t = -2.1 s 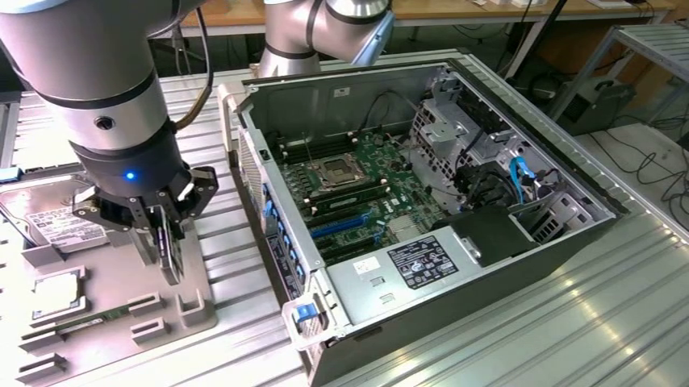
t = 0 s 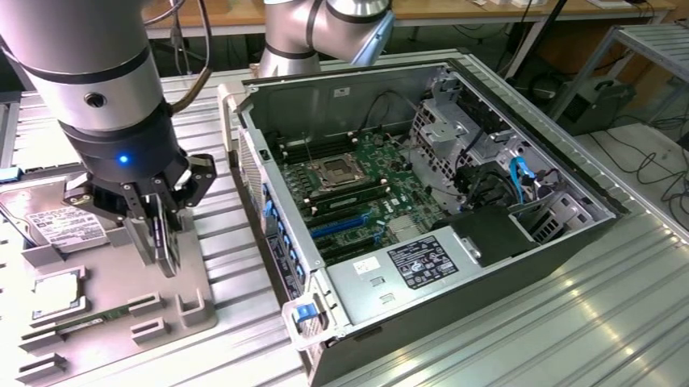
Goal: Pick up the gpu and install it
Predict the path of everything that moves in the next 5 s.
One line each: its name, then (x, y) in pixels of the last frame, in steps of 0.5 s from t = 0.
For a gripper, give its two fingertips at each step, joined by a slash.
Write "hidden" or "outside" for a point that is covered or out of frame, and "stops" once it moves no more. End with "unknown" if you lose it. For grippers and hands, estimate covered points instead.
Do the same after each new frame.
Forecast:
graphics card with black fan: (163, 232) (161, 228) (159, 224) (158, 220) (156, 215) (153, 209) (151, 203) (148, 195) (145, 189) (142, 182) (140, 175)
gripper: (176, 226)/(159, 230) (174, 222)/(157, 226) (173, 218)/(155, 222) (171, 213)/(153, 217) (169, 208)/(151, 212) (167, 202)/(148, 206) (164, 195)/(145, 199) (162, 190)/(142, 193) (160, 184)/(140, 188) (158, 179)/(137, 182) (156, 173)/(135, 177)

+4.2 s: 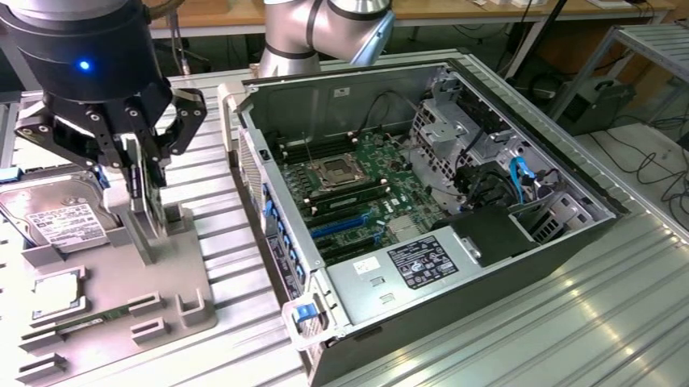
graphics card with black fan: (144, 186) (141, 179) (138, 172) (135, 165) (132, 158) (129, 152) (126, 145) (126, 144) (128, 142) (130, 141) (137, 139)
gripper: (159, 182)/(139, 186) (157, 177)/(136, 180) (155, 171)/(133, 174) (152, 162)/(130, 166) (149, 155)/(127, 158) (148, 151)/(125, 154) (146, 144)/(122, 147) (145, 142)/(121, 145) (145, 142)/(121, 145) (149, 142)/(126, 145) (156, 140)/(133, 143)

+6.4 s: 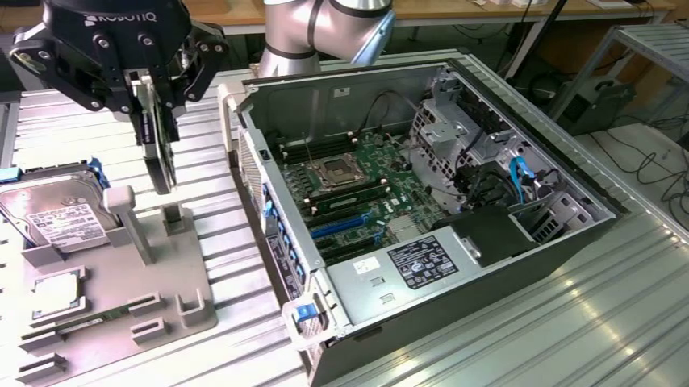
graphics card with black fan: (156, 133) (163, 132) (170, 130) (177, 129) (185, 127) (195, 125) (206, 123) (213, 122) (220, 120) (227, 119) (233, 118)
gripper: (173, 138)/(151, 140) (178, 137)/(156, 140) (185, 136)/(163, 138) (194, 134)/(172, 137) (200, 133)/(179, 136) (212, 131)/(191, 134) (218, 130)/(197, 133) (224, 129)/(204, 132) (230, 128)/(210, 131) (236, 127)/(216, 130) (242, 126)/(222, 129)

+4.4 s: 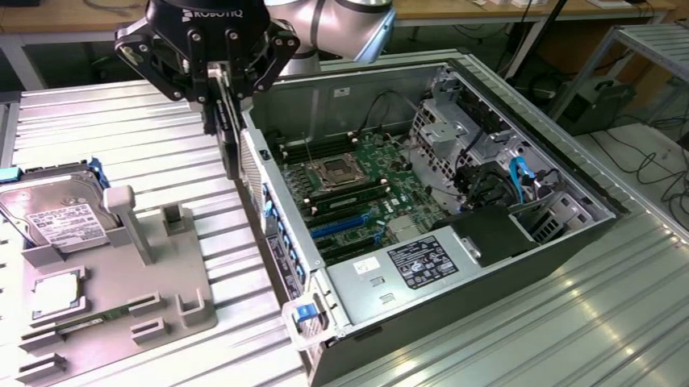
graphics card with black fan: (226, 119) (232, 118) (238, 117) (244, 116) (251, 115) (257, 114) (263, 114) (269, 112) (275, 111) (281, 110) (288, 108)
gripper: (235, 127)/(215, 130) (241, 126)/(221, 129) (246, 125)/(226, 128) (251, 125)/(232, 127) (257, 124)/(238, 126) (263, 123)/(244, 125) (269, 122)/(250, 124) (274, 121)/(256, 123) (280, 120)/(262, 122) (285, 119)/(267, 121) (290, 118)/(272, 120)

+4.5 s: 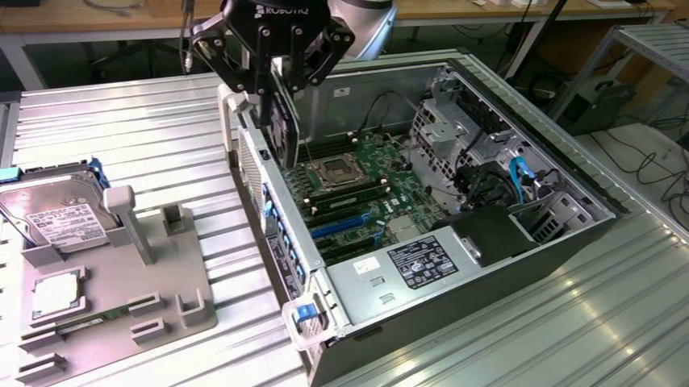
graphics card with black fan: (281, 110) (288, 108) (315, 104) (359, 96) (385, 91) stops
gripper: (285, 119)/(267, 121) (290, 118)/(272, 120) (313, 114)/(296, 116) (364, 106)/(350, 108) (387, 102)/(373, 104) stops

